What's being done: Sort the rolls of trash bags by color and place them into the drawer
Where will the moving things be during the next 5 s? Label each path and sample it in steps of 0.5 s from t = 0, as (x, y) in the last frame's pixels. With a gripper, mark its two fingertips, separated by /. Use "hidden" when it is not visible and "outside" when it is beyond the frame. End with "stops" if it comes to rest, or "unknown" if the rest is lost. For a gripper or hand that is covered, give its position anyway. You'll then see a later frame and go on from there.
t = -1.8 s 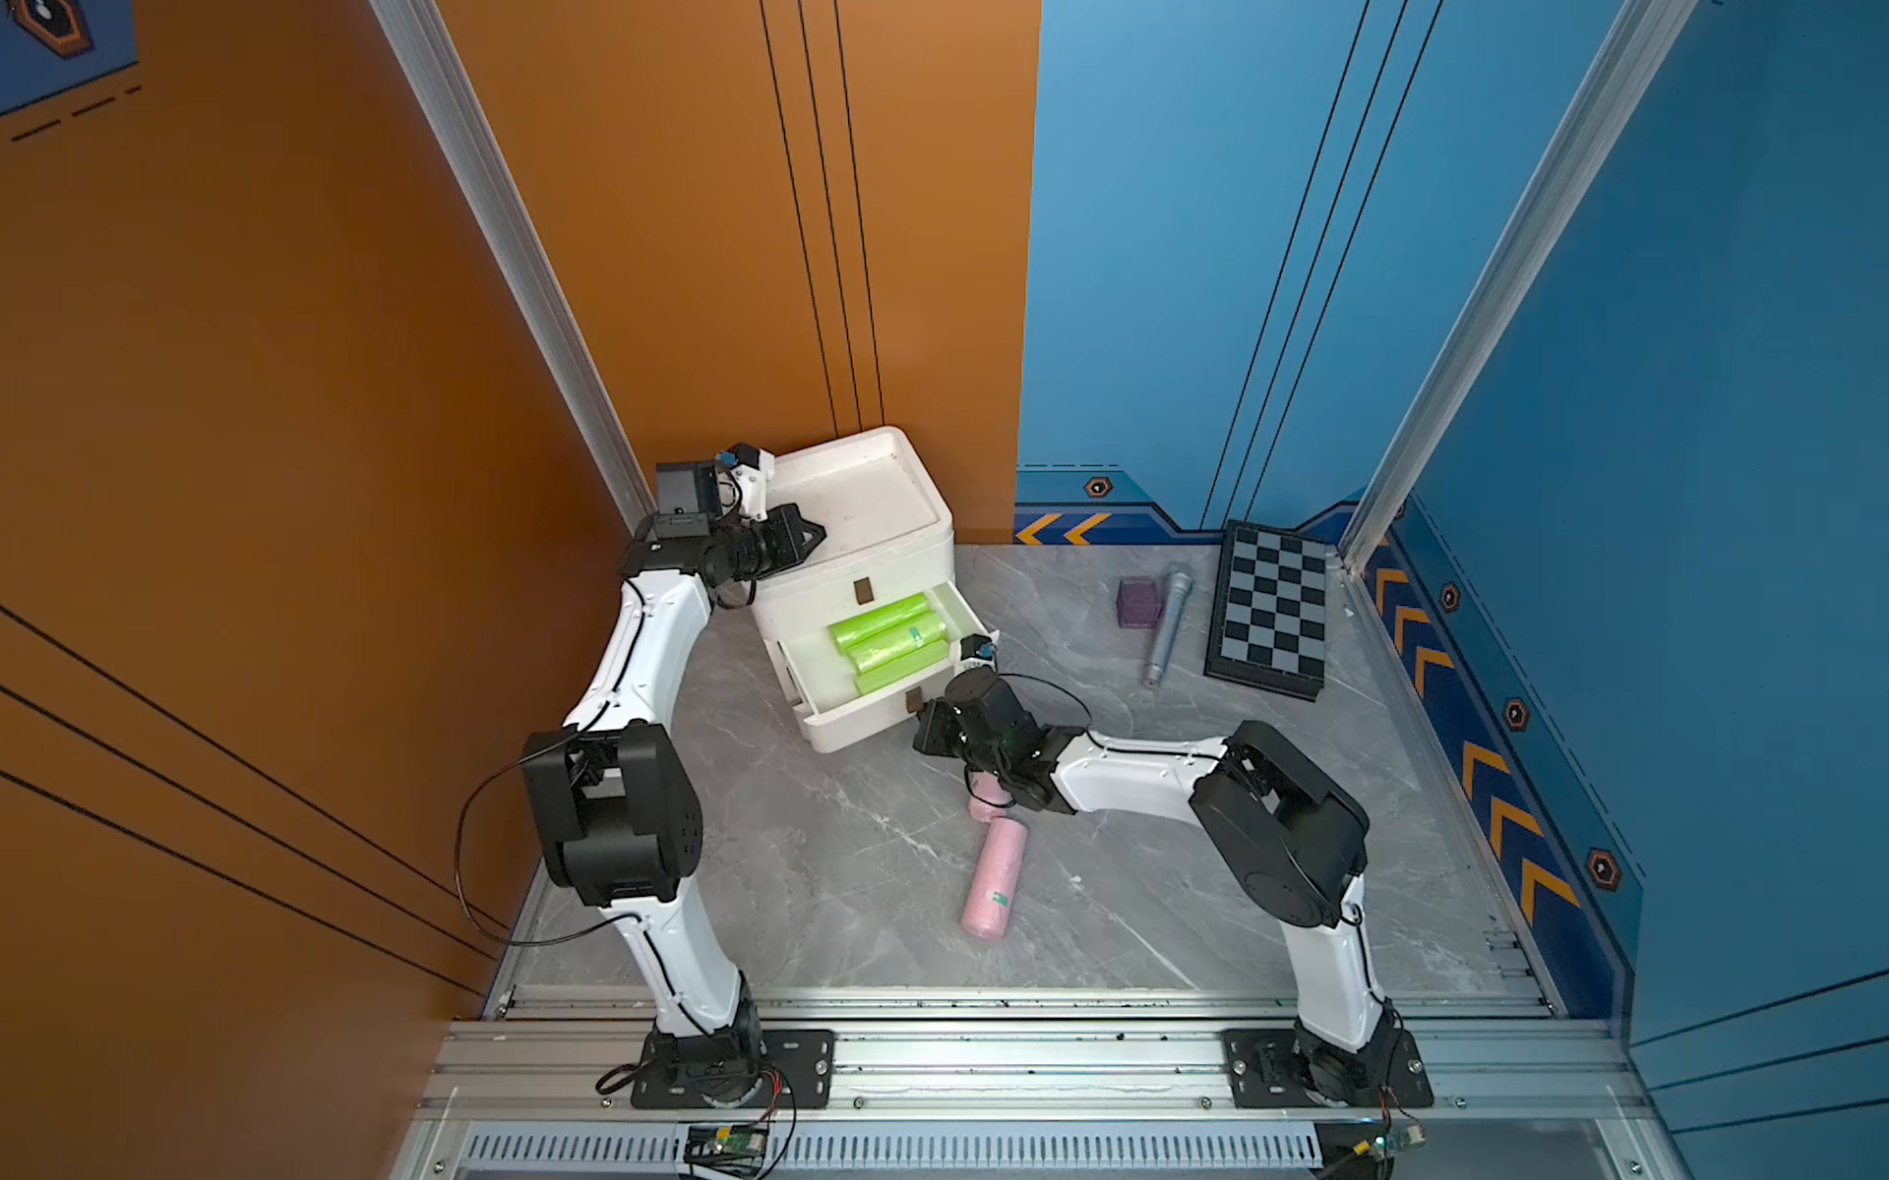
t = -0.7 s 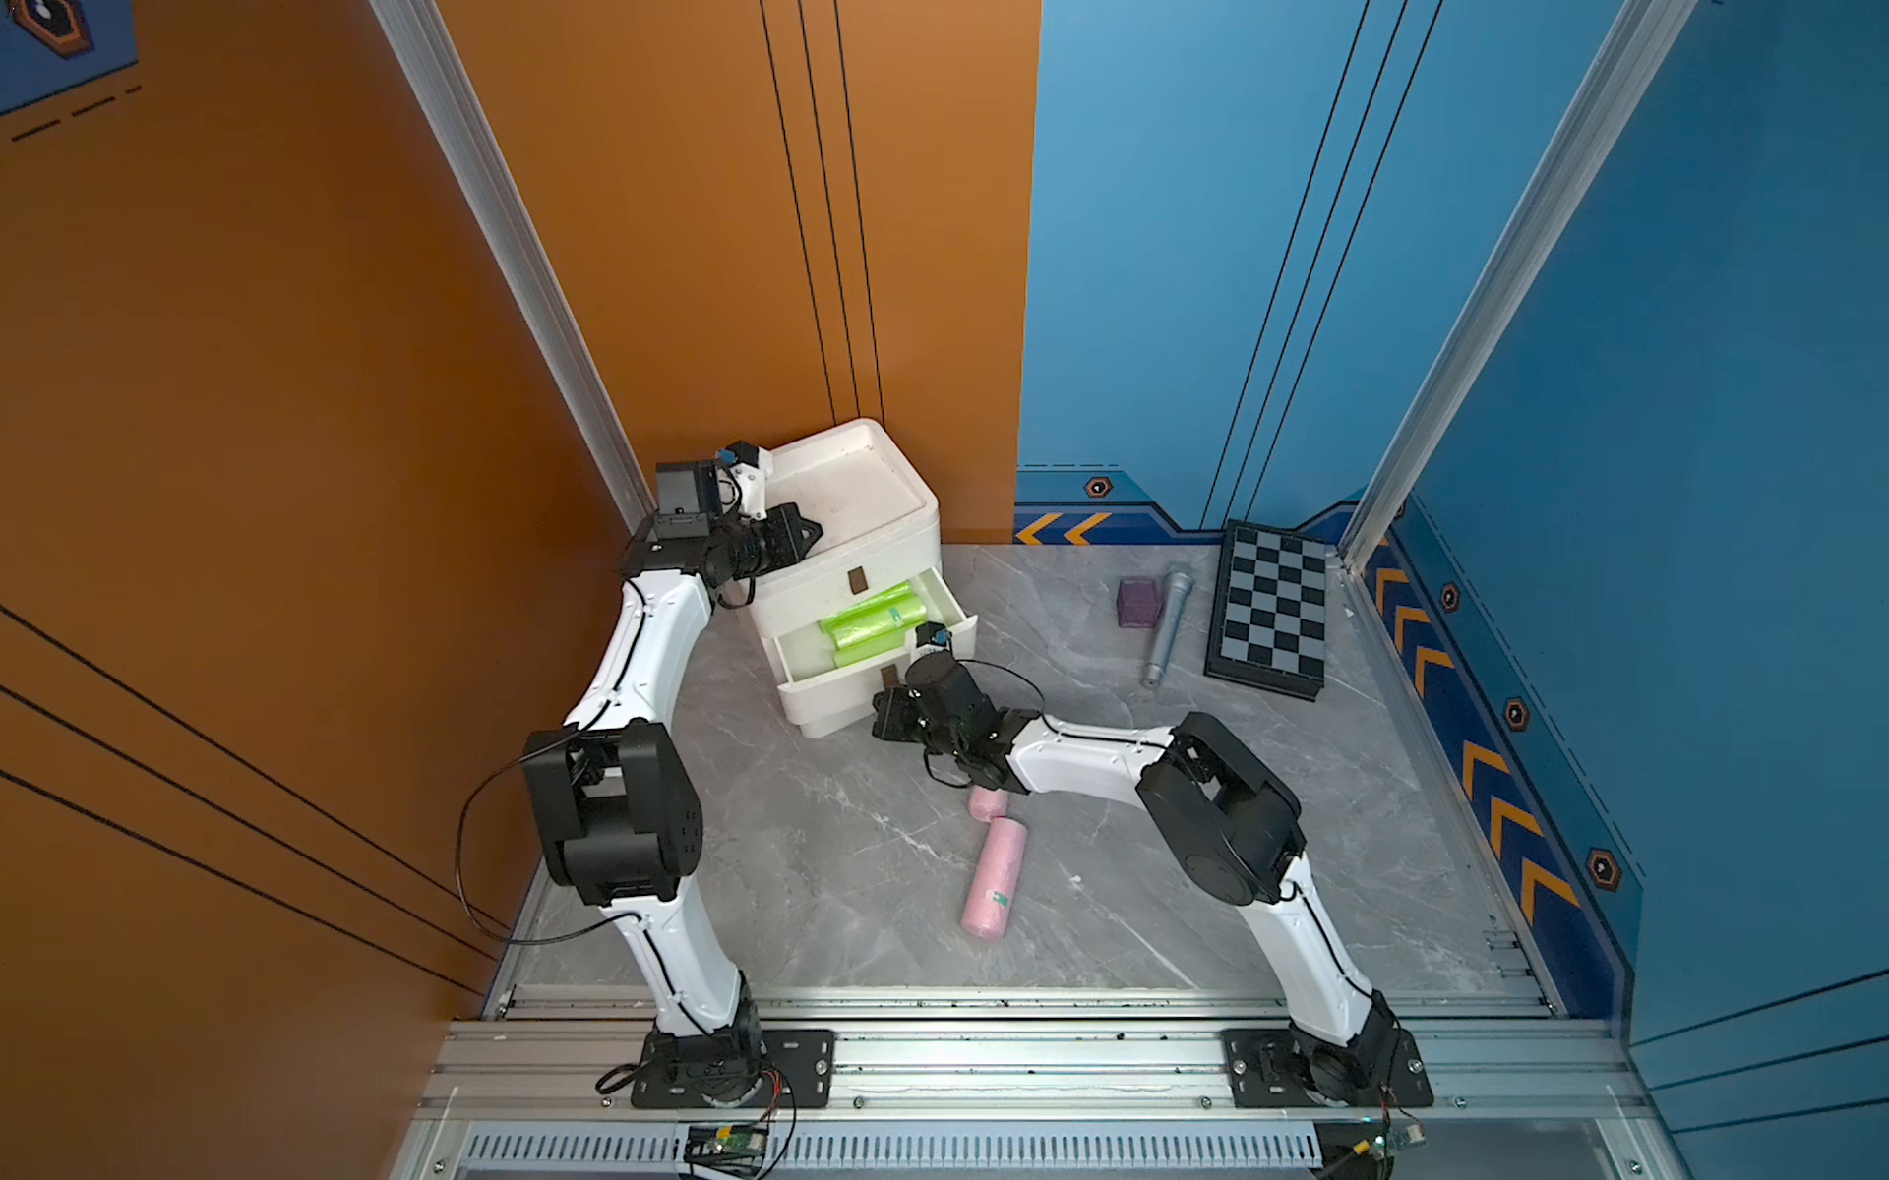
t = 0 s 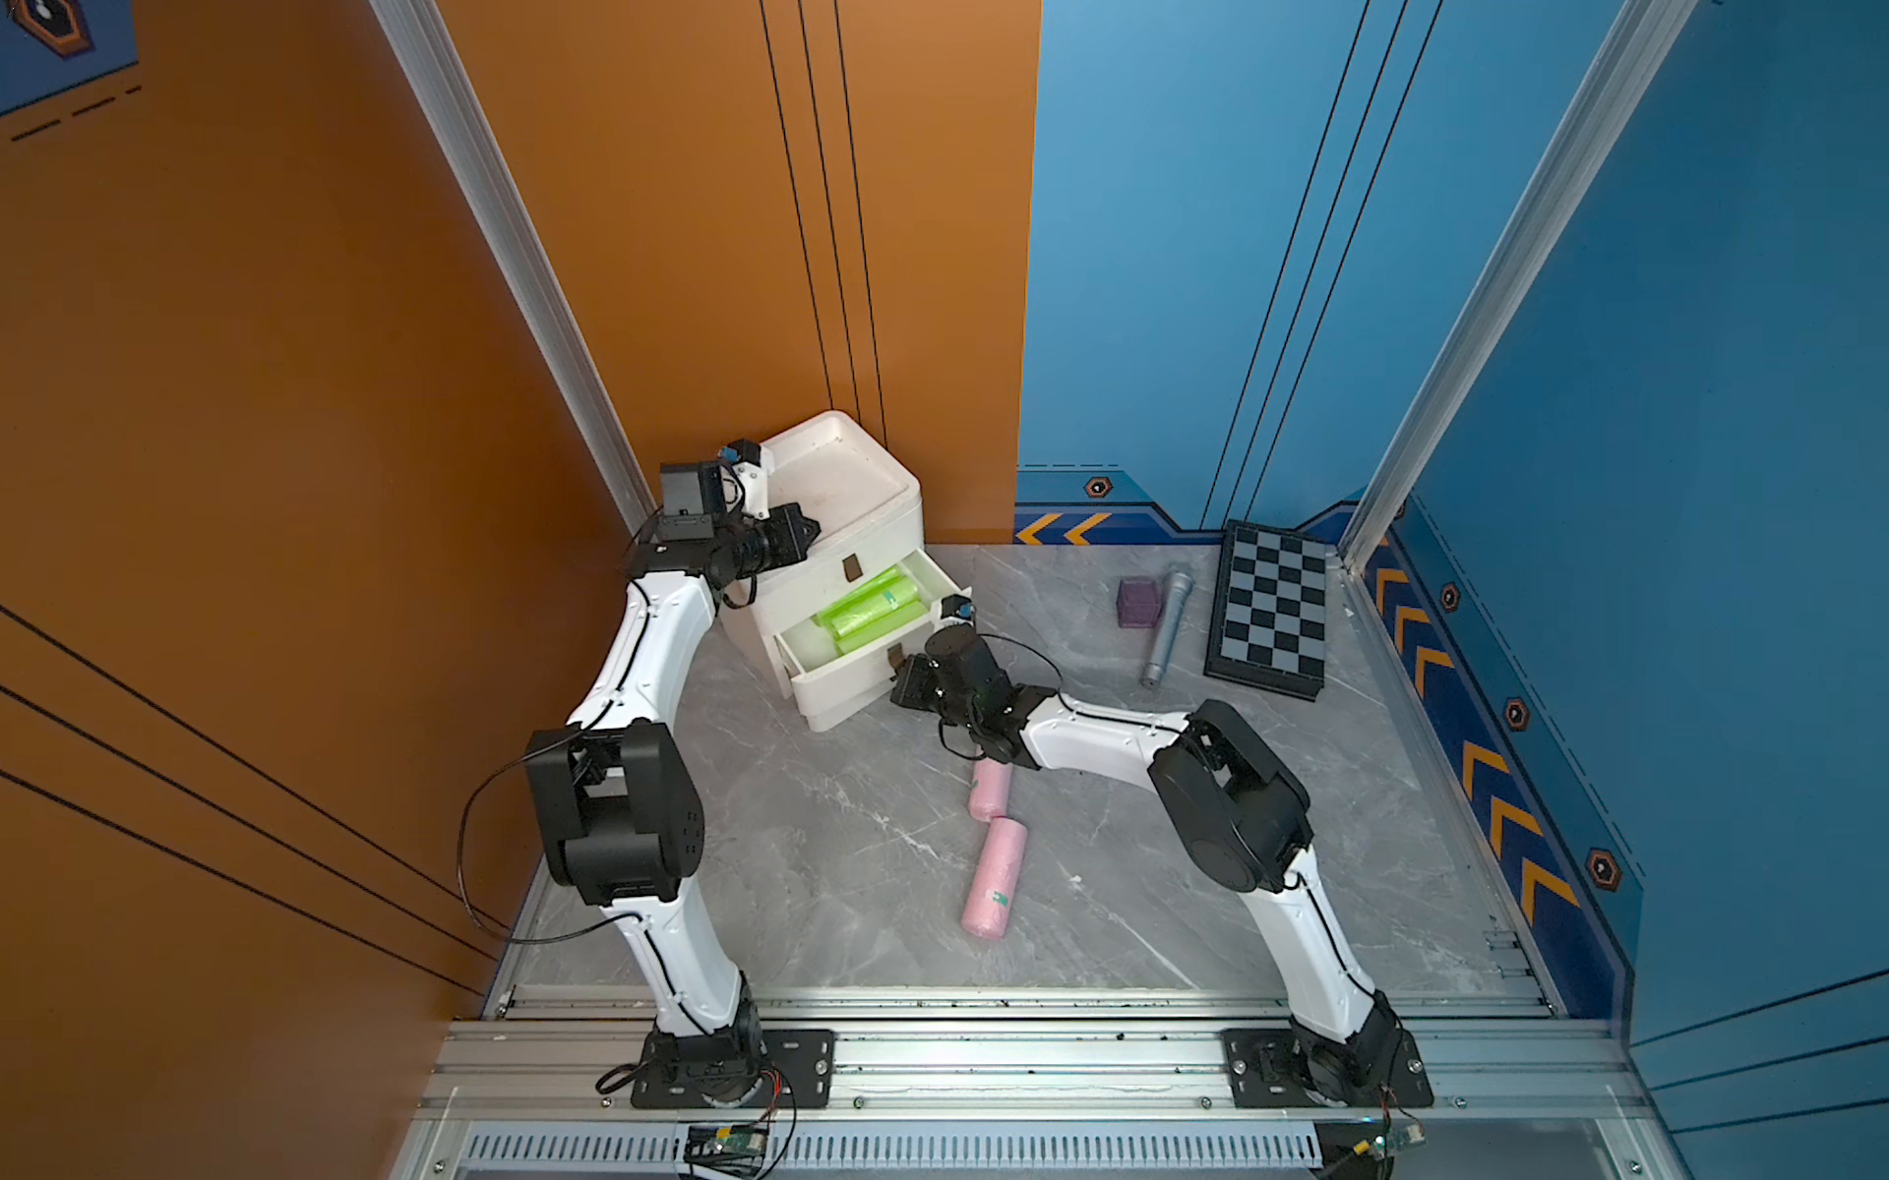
white drawer cabinet: (821, 555) (815, 555) (815, 555) (815, 555) (815, 555) (814, 555) (805, 554) (784, 549) (764, 545) stops
white middle drawer: (865, 634) (868, 634) (868, 634) (868, 634) (868, 634) (868, 634) (865, 629) (853, 615) (840, 601) stops
green trash bag roll: (865, 605) (865, 602) (865, 602) (865, 602) (865, 602) (865, 601) (862, 597) (847, 585) (832, 574) stops
green trash bag roll: (880, 628) (880, 625) (880, 625) (880, 625) (880, 625) (880, 625) (880, 619) (868, 603) (855, 587) stops
robot's left gripper: (814, 530)/(815, 529) (767, 462)/(769, 461) (706, 437)/(707, 437) (706, 409)/(707, 408) (727, 434)/(728, 434) (753, 454)/(754, 453) (783, 488)/(784, 487) (801, 501)/(802, 501) (799, 500)/(800, 500) (793, 497)/(794, 497) (796, 490)/(816, 483)
robot's right gripper: (898, 665)/(899, 665) (914, 653)/(914, 653) (923, 641)/(923, 642) (940, 625)/(941, 626) (953, 618)/(953, 619) (953, 620)/(954, 620) (941, 633)/(942, 633) (920, 619)/(920, 619) (881, 606)/(882, 606) (875, 602)/(876, 602) (909, 589)/(910, 589)

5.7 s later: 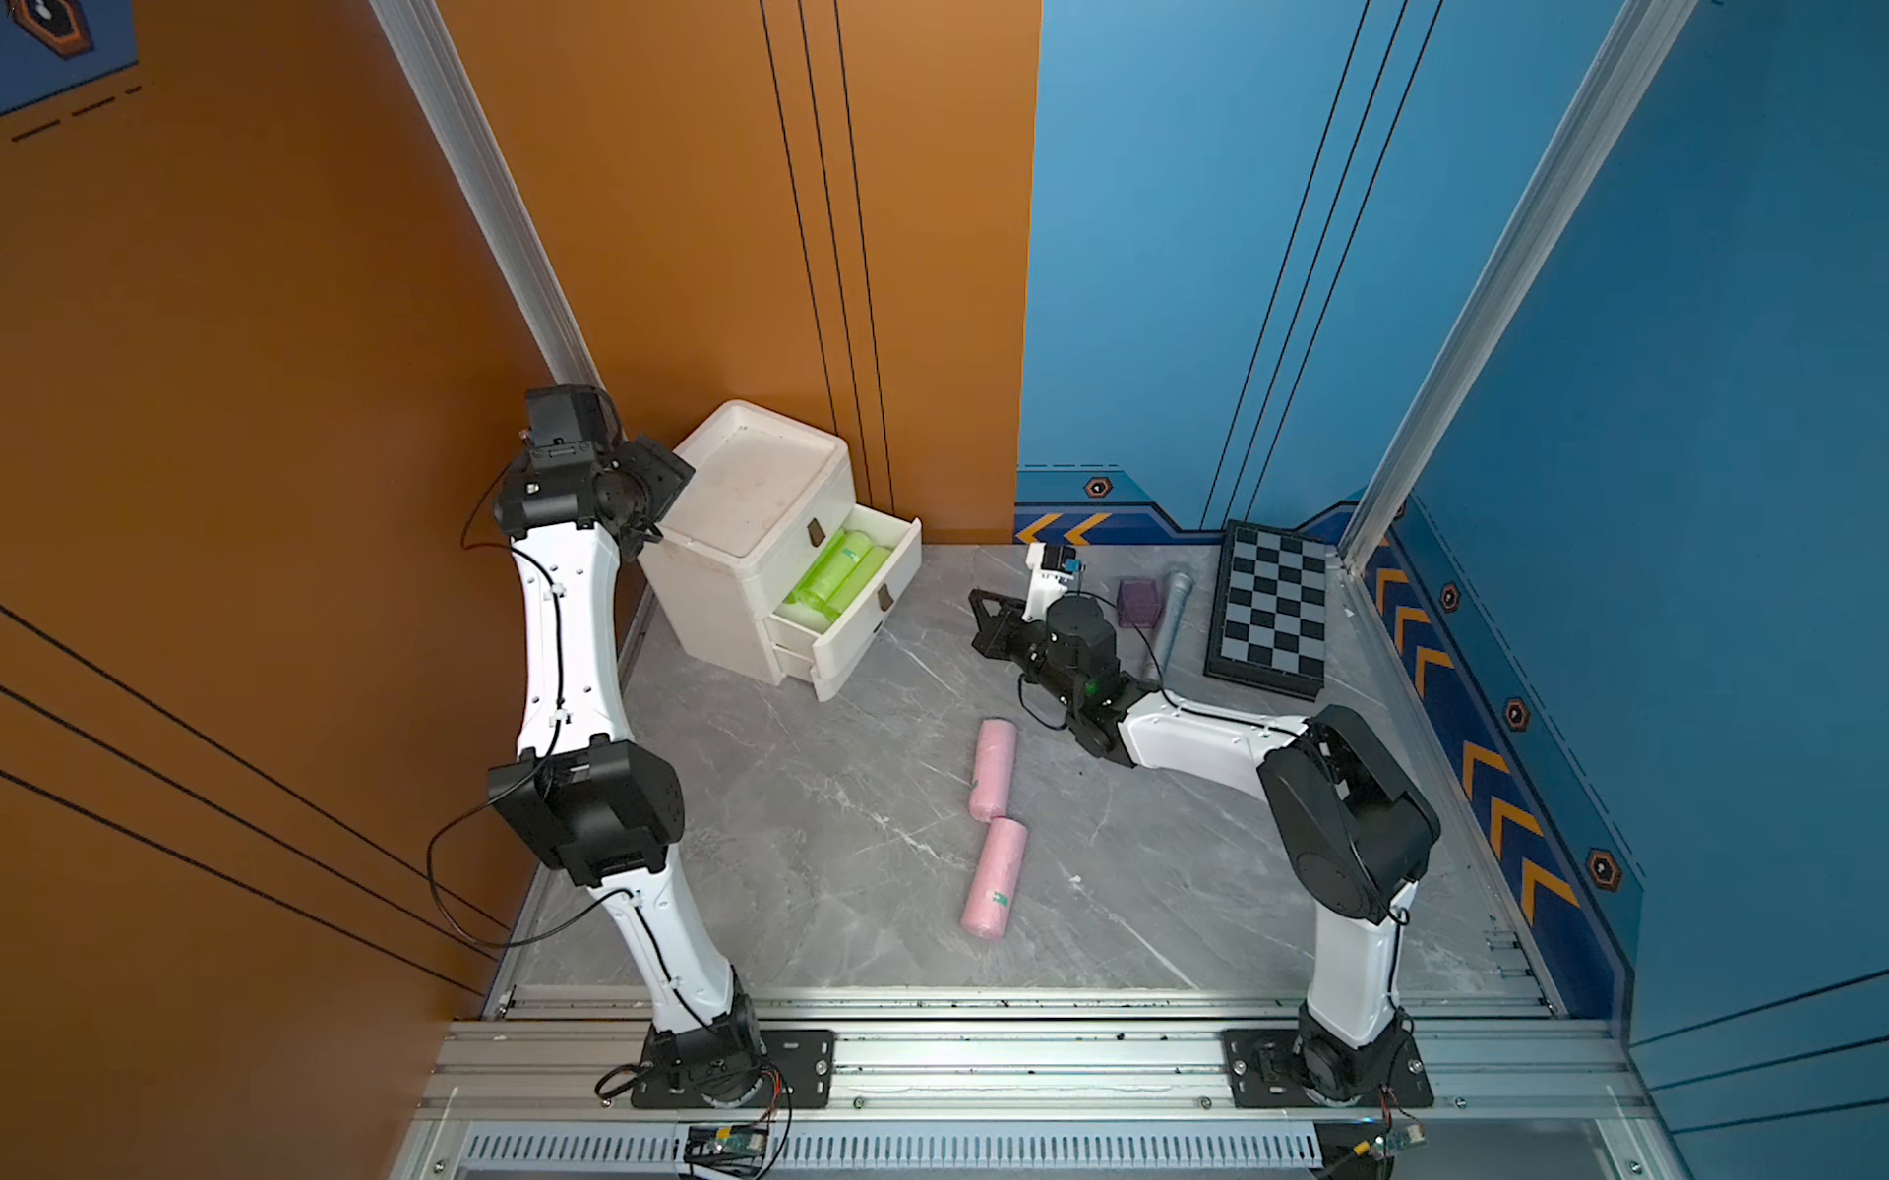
white drawer cabinet: (750, 543) (750, 543) (749, 540) (755, 537) (775, 538) (795, 539) stops
white middle drawer: (835, 596) (835, 596) (835, 597) (843, 598) (863, 597) (883, 596) stops
white bottom drawer: (797, 614) (797, 614) (796, 614) (802, 614) (820, 614) (839, 614) stops
green trash bag roll: (826, 569) (826, 569) (826, 569) (834, 571) (852, 574) (870, 577) stops
green trash bag roll: (850, 581) (850, 581) (850, 584) (858, 587) (877, 589) (896, 590) stops
robot's left gripper: (640, 521)/(676, 467) (665, 542)/(687, 491) (672, 552)/(686, 518) (657, 556)/(664, 546) (679, 541)/(686, 527) (725, 535)/(730, 522) (760, 488)/(761, 487) (768, 490)/(768, 489) (745, 512)/(746, 511) (716, 518)/(718, 518) (724, 507)/(726, 506)

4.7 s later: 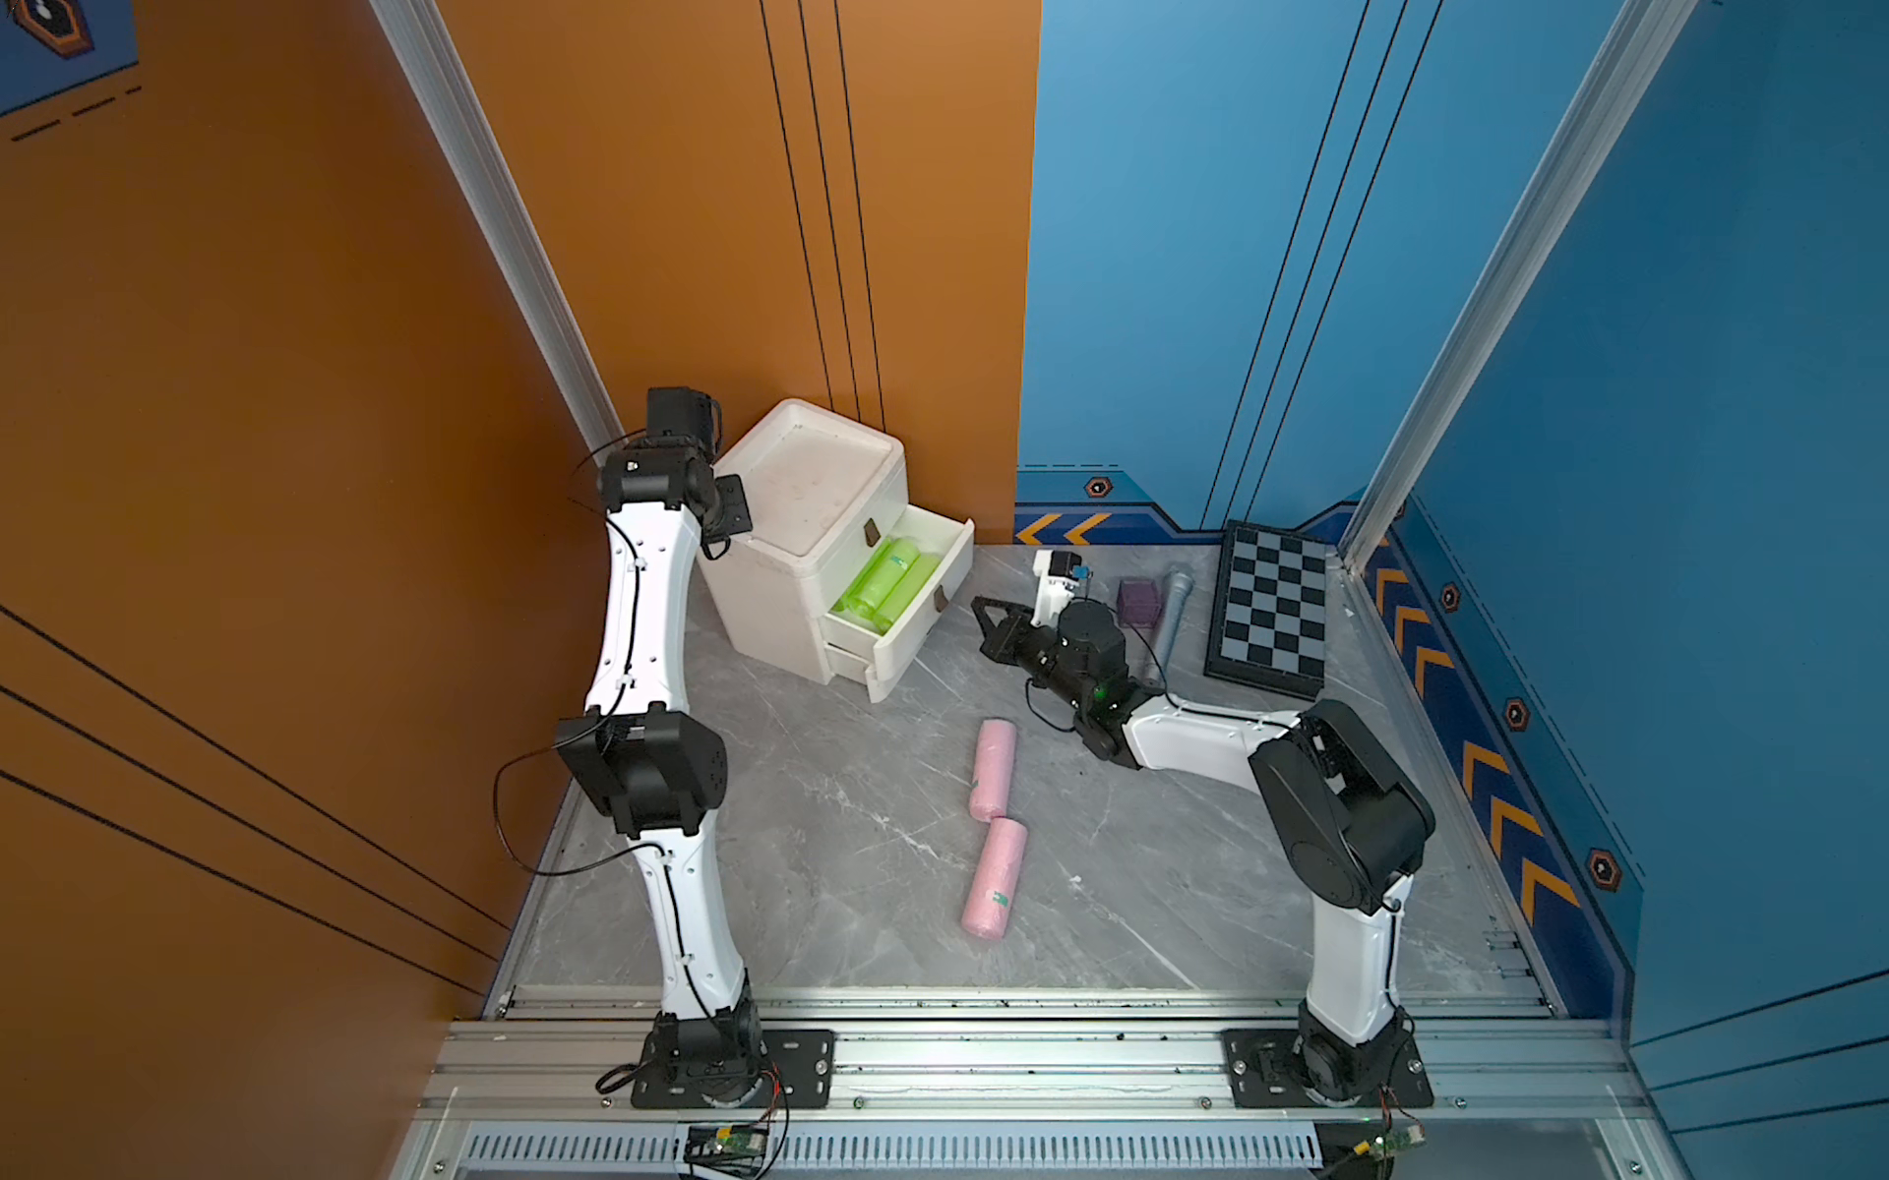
white drawer cabinet: (803, 540) (803, 540) (803, 540) (803, 540) (803, 540) (803, 540) (803, 540) (803, 540) (800, 534) (806, 561) (810, 613)
white middle drawer: (891, 596) (891, 596) (891, 596) (891, 596) (891, 596) (891, 596) (891, 596) (891, 596) (902, 574) (916, 598) (927, 656)
white bottom drawer: (847, 614) (847, 614) (847, 614) (847, 614) (847, 614) (847, 614) (847, 614) (847, 614) (858, 603) (872, 628) (885, 684)
green trash bag roll: (877, 578) (877, 578) (877, 578) (877, 578) (877, 578) (877, 578) (877, 578) (877, 578) (888, 562) (900, 588) (908, 649)
green trash bag roll: (903, 590) (903, 590) (903, 590) (903, 590) (903, 590) (903, 590) (903, 590) (903, 590) (920, 565) (933, 594) (945, 656)
robot's left gripper: (709, 522)/(710, 522) (730, 496)/(736, 494) (696, 468)/(750, 435) (703, 436)/(751, 388) (666, 443)/(720, 424) (686, 442)/(732, 436) (688, 482)/(736, 483) (689, 497)/(730, 500) (707, 496)/(717, 497) (714, 525)/(724, 525) (707, 598)/(718, 599)
robot's right gripper: (974, 602)/(974, 602) (970, 620)/(971, 620) (1059, 609)/(1060, 609) (1102, 635)/(1103, 635) (1097, 640)/(1098, 641) (1074, 645)/(1075, 645) (1074, 645)/(1075, 646) (1072, 646)/(1073, 647) (1071, 647)/(1072, 647) (1067, 648)/(1068, 648) (1056, 645)/(1056, 646)

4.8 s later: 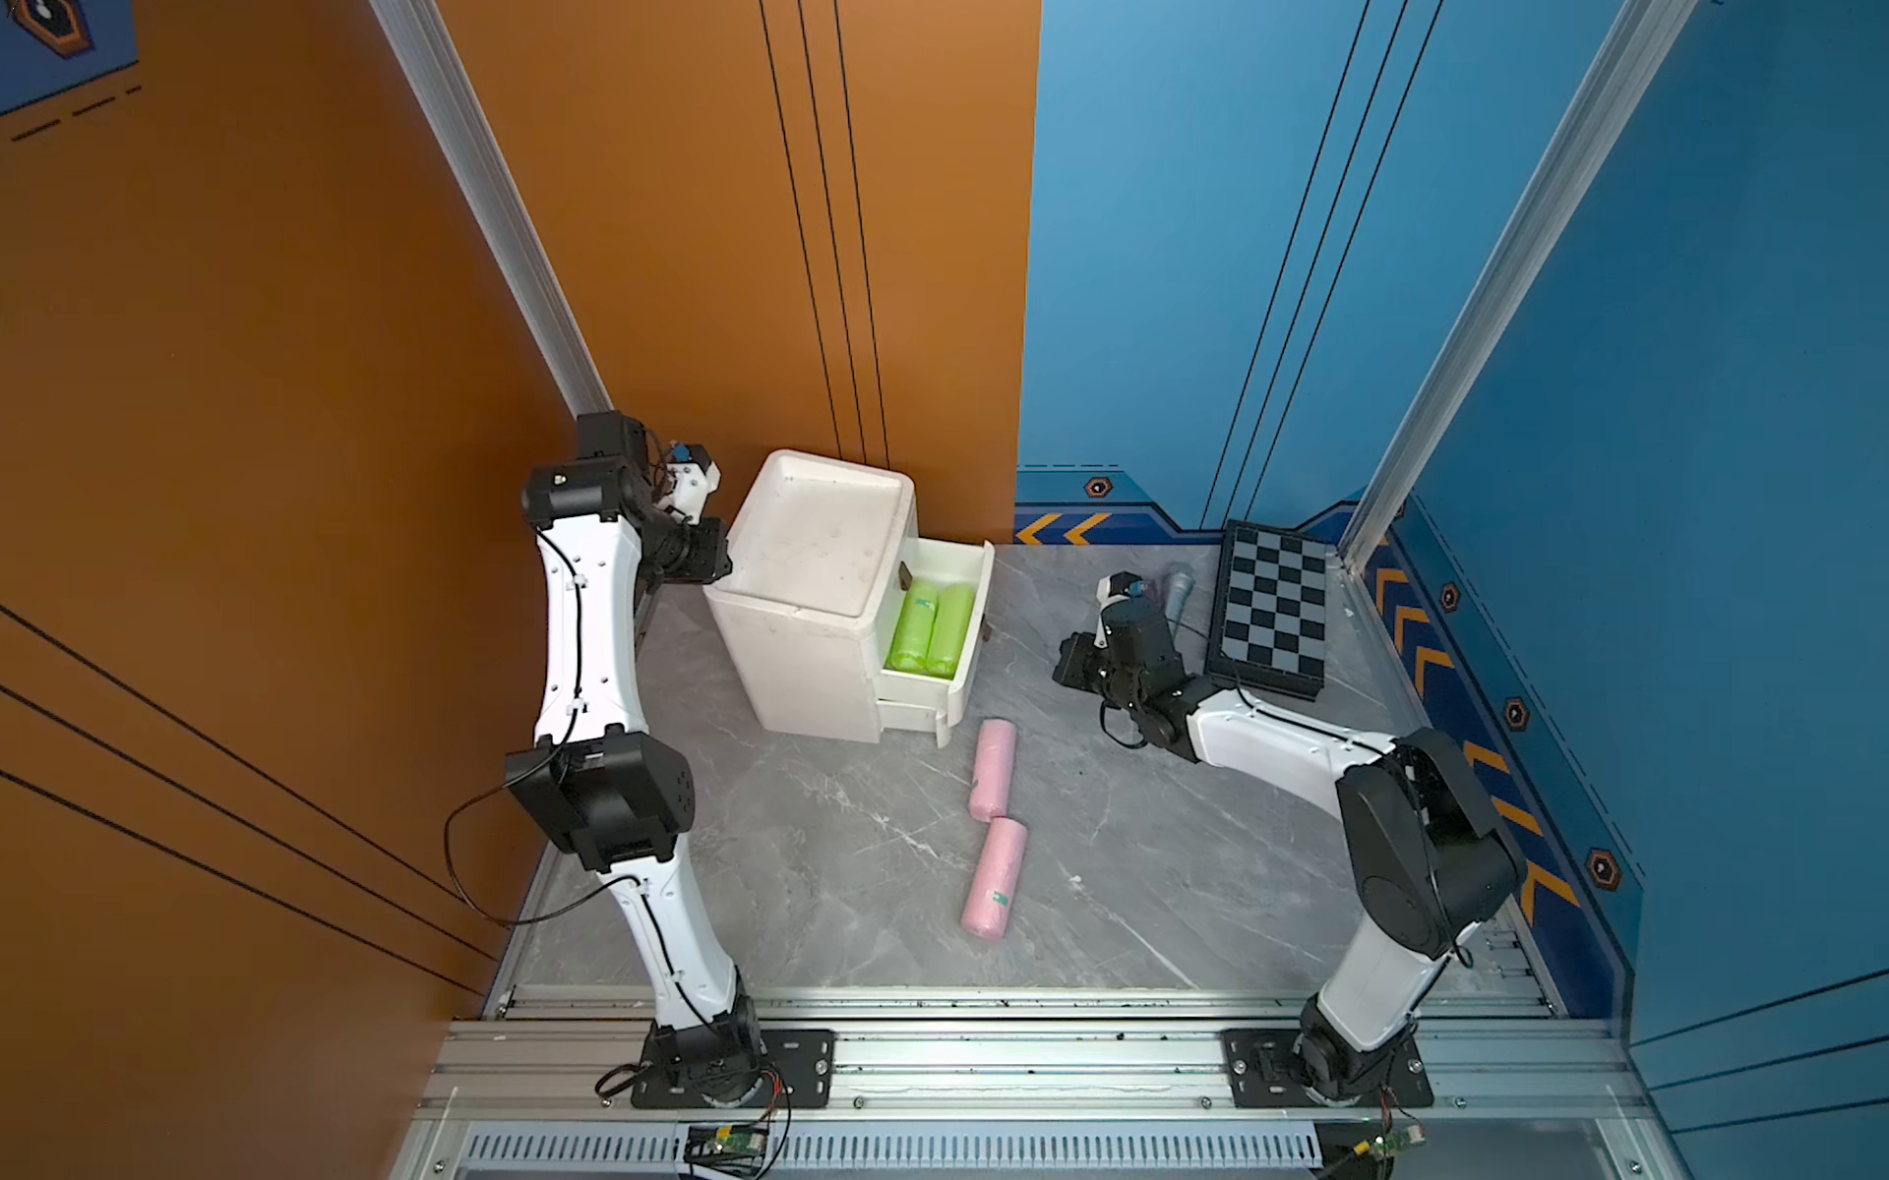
white drawer cabinet: (815, 593) (803, 643) (809, 637) (811, 635) (812, 634) (838, 634) stops
white middle drawer: (930, 631) (924, 693) (927, 687) (872, 672) (847, 665) (871, 664) stops
white bottom drawer: (888, 664) (880, 714) (880, 708) (864, 705) (862, 705) (883, 699) stops
green trash bag roll: (912, 625) (903, 684) (909, 678) hidden hidden hidden hidden hidden hidden hidden hidden
green trash bag roll: (948, 631) (941, 693) (944, 687) hidden hidden hidden hidden hidden hidden hidden hidden
robot's left gripper: (718, 567)/(728, 567) (698, 612)/(708, 613) (706, 602)/(717, 603) (708, 600)/(718, 601) (712, 597)/(722, 599) (734, 598)/(744, 600) stops
robot's right gripper: (1062, 646)/(1063, 647) (1031, 647)/(1031, 648) (988, 680)/(989, 680) (928, 717)/(929, 717) (895, 686)/(896, 686) (938, 673)/(956, 674) (998, 661)/(1004, 676) (979, 677)/(991, 688) (969, 711)/(983, 721) (955, 710)/(968, 721) (958, 690)/(967, 704)

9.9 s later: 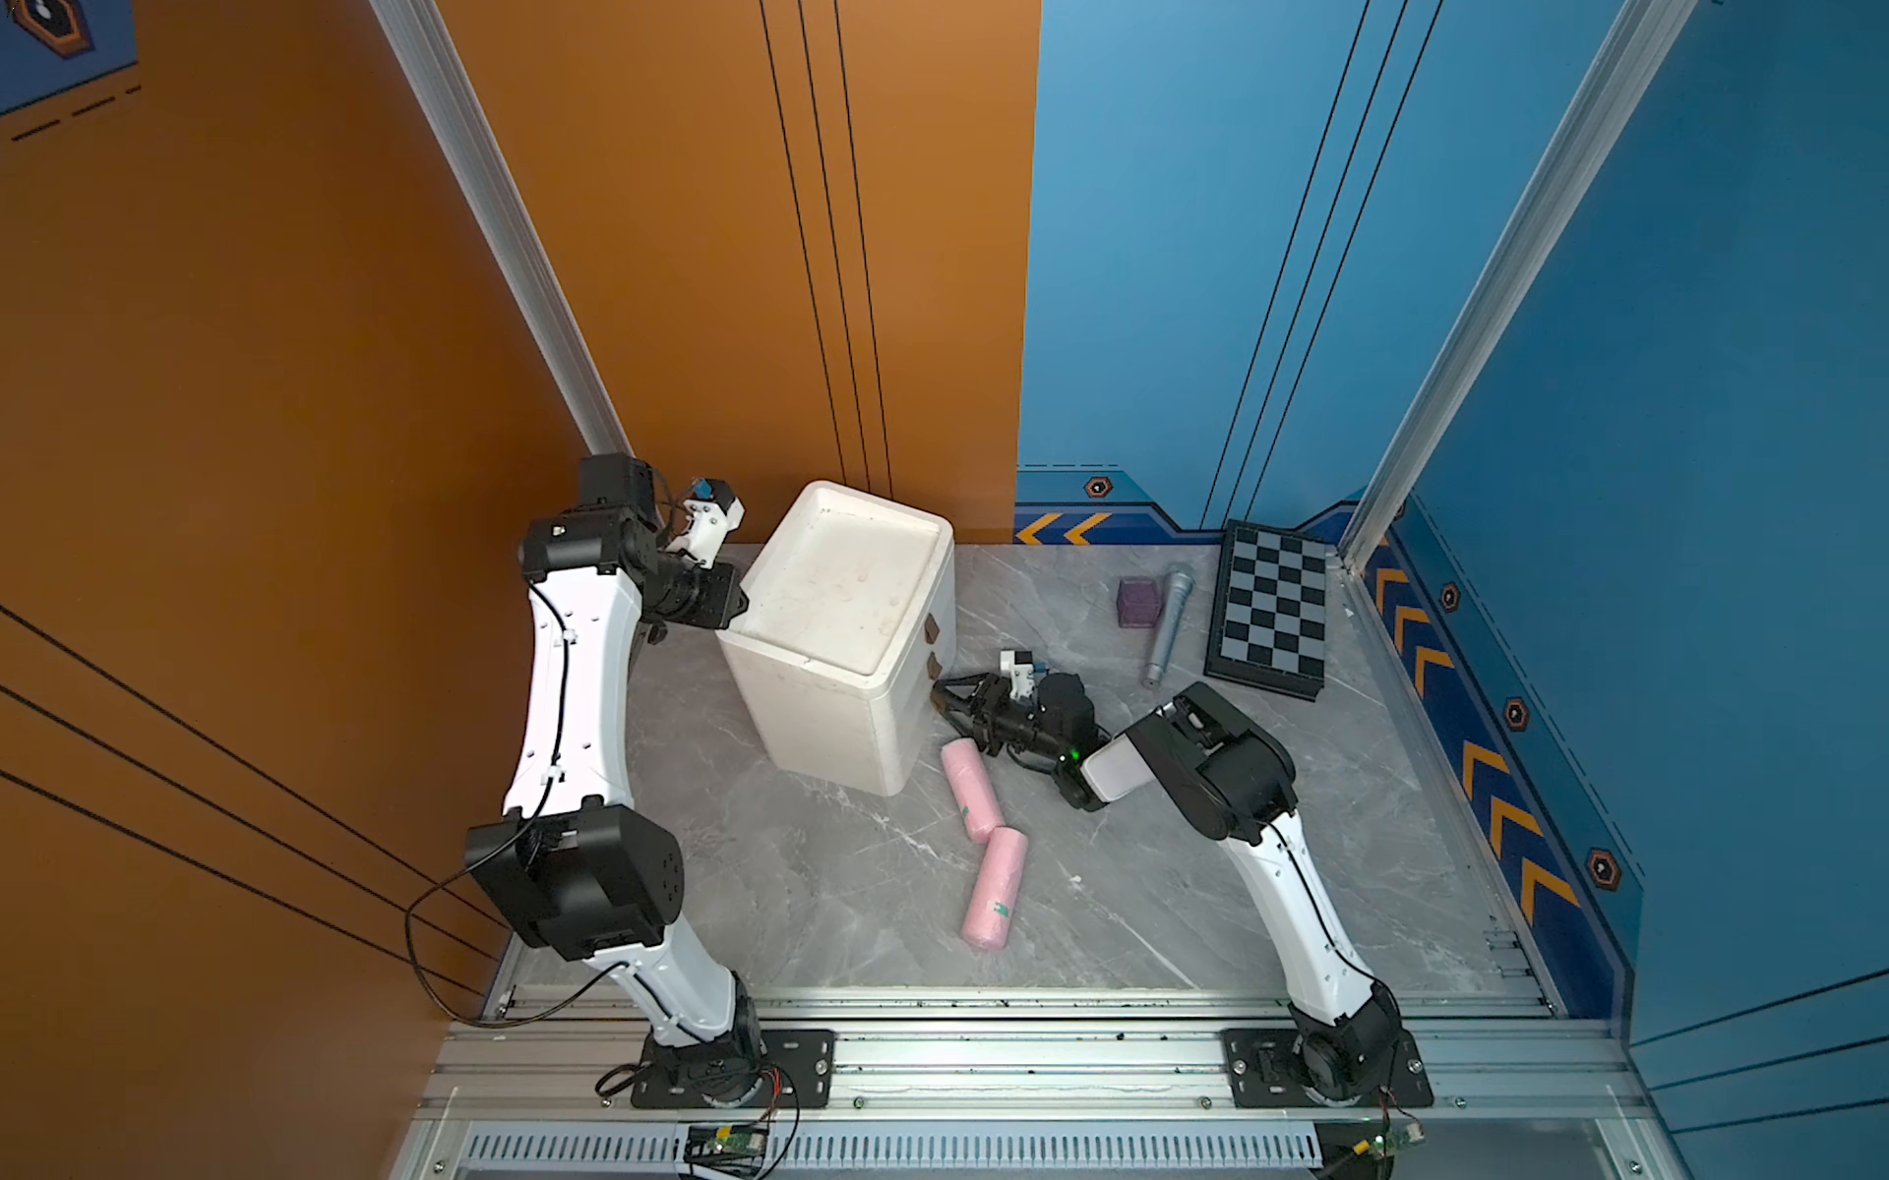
white bottom drawer: (862, 693) (862, 693) (867, 694) (902, 704) (942, 713) (974, 717) stops
plain pink trash bag roll: (971, 788) (968, 788) (968, 788) (975, 788) (1000, 788) (1036, 793) stops
robot's right gripper: (935, 686)/(939, 708) (937, 689)/(938, 702) (944, 699)/(944, 700) (972, 705)/(972, 706) (1012, 709)/(1012, 711) (1047, 719)/(1047, 720) (1066, 702)/(1091, 721) (1118, 693)/(1186, 716) (1150, 742)/(1212, 774) (1092, 727)/(1150, 736) (1049, 760)/(1106, 772)

